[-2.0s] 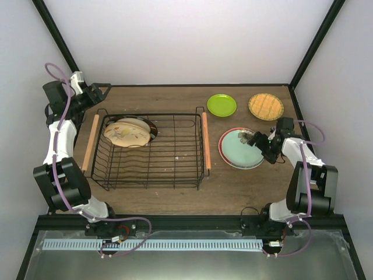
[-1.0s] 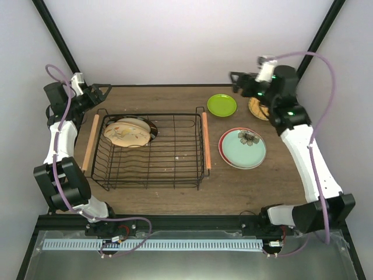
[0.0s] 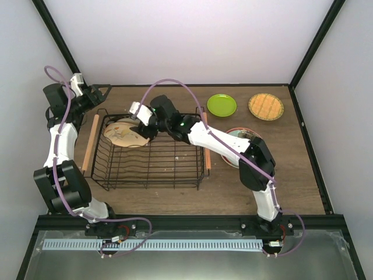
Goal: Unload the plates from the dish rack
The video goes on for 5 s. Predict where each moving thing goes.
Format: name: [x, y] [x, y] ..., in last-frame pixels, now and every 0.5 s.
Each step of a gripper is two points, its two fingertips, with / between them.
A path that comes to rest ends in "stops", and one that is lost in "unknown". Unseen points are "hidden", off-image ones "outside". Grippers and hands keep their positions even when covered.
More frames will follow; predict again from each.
cream plate with bird pattern: [127, 135] [127, 135] [127, 135] [127, 134] [126, 135] [134, 130] [139, 107] [239, 86] [240, 131] [240, 139] [239, 139]
robot's right gripper: [131, 129]/[137, 115] [127, 132]/[132, 120] [129, 133]/[132, 124] [132, 126]/[133, 124] [132, 126]/[132, 125] [141, 121]/[141, 120] [154, 96]/[156, 95] [257, 81]/[259, 81] [256, 135]/[257, 135] [256, 141]/[257, 142] [255, 142]/[256, 143]

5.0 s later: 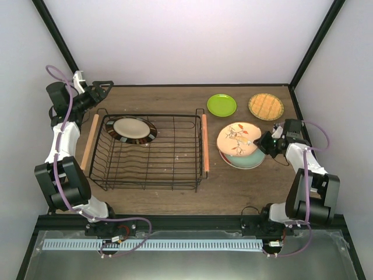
plate with dark striped rim: [131, 129] [131, 129] [131, 129] [131, 129] [131, 129] [131, 129] [131, 129] [133, 126] [145, 112] [188, 80] [252, 104]
robot's right gripper: [255, 142]/[256, 143] [253, 143]/[261, 151] [257, 137]/[271, 149] [208, 70]/[225, 70] [145, 113]/[155, 99] [135, 123]/[142, 107] [136, 126]/[139, 120] [141, 119]/[142, 118] [148, 107]/[148, 106] [209, 65]/[211, 64] [269, 113]/[270, 113]

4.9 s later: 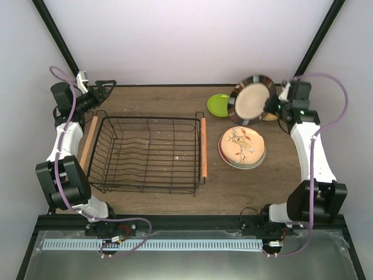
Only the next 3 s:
plate with dark striped rim: [252, 100] [246, 130] [242, 140] [243, 143] [245, 146] stops
robot's left gripper: [108, 90]/[115, 82] [108, 90]/[115, 82] [108, 90]/[115, 82] [108, 90]/[115, 82] [108, 90]/[115, 82] [111, 92]/[122, 86] [122, 90]/[138, 92]
robot's right gripper: [267, 101]/[268, 102] [263, 133]/[263, 134] [258, 144]/[259, 145] [254, 139]/[263, 150] [256, 141]/[270, 155] [263, 133]/[280, 146] [267, 125]/[284, 138]

